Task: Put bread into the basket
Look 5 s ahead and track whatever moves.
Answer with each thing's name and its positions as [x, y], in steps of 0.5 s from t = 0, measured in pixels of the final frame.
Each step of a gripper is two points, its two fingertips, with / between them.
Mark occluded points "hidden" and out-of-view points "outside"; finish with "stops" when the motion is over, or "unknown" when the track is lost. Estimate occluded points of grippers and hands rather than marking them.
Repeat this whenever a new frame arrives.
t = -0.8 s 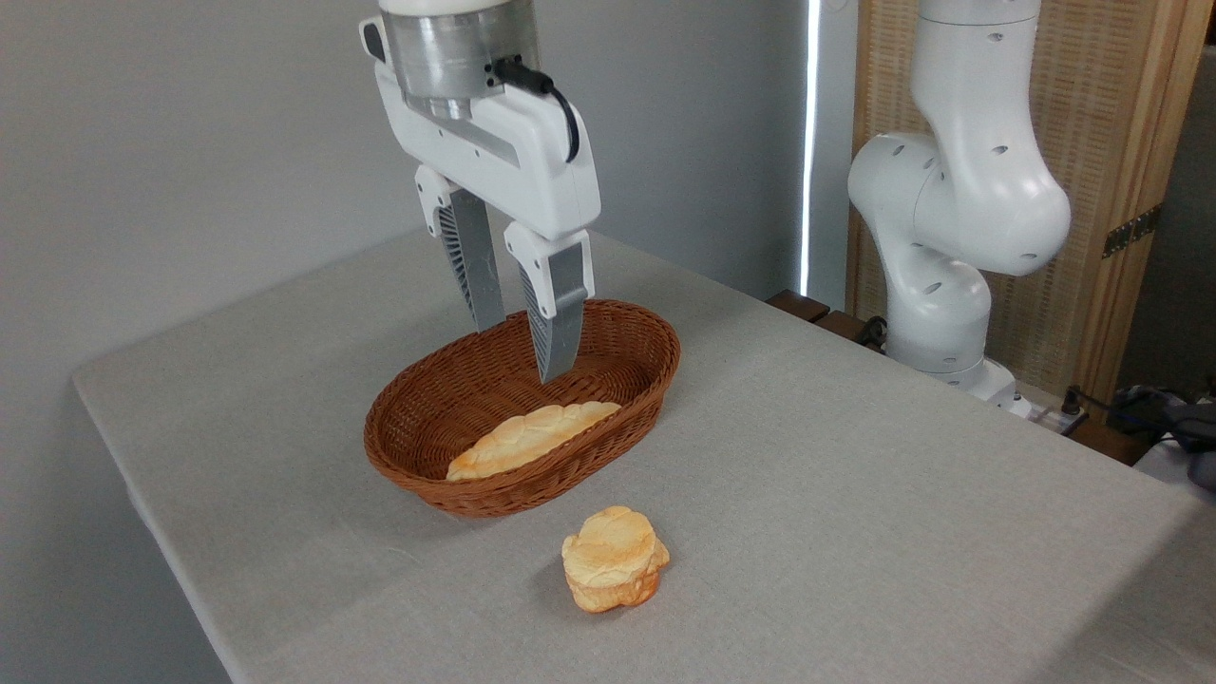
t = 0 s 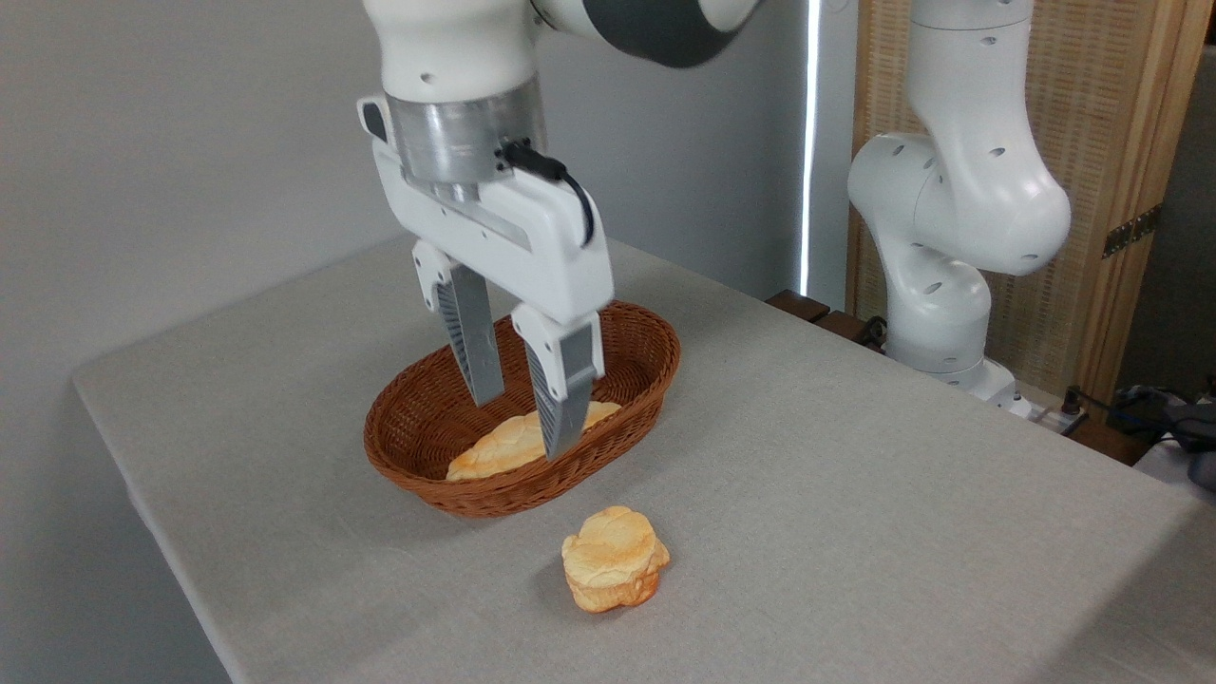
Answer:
round golden bread roll: [616, 559] [616, 559] [616, 559] [616, 559] [616, 559] [618, 564] [618, 567] [615, 568] [567, 513] [488, 422] [446, 373]
robot gripper: [484, 403]/[555, 458] [525, 439]/[585, 500] [565, 476]/[615, 543] [592, 504]/[635, 572] [599, 519]/[642, 581] [600, 527]/[641, 588] [600, 532]/[638, 588] [600, 536]/[633, 583] [554, 483]/[584, 525] [476, 393]/[506, 432] [431, 334]/[463, 374]

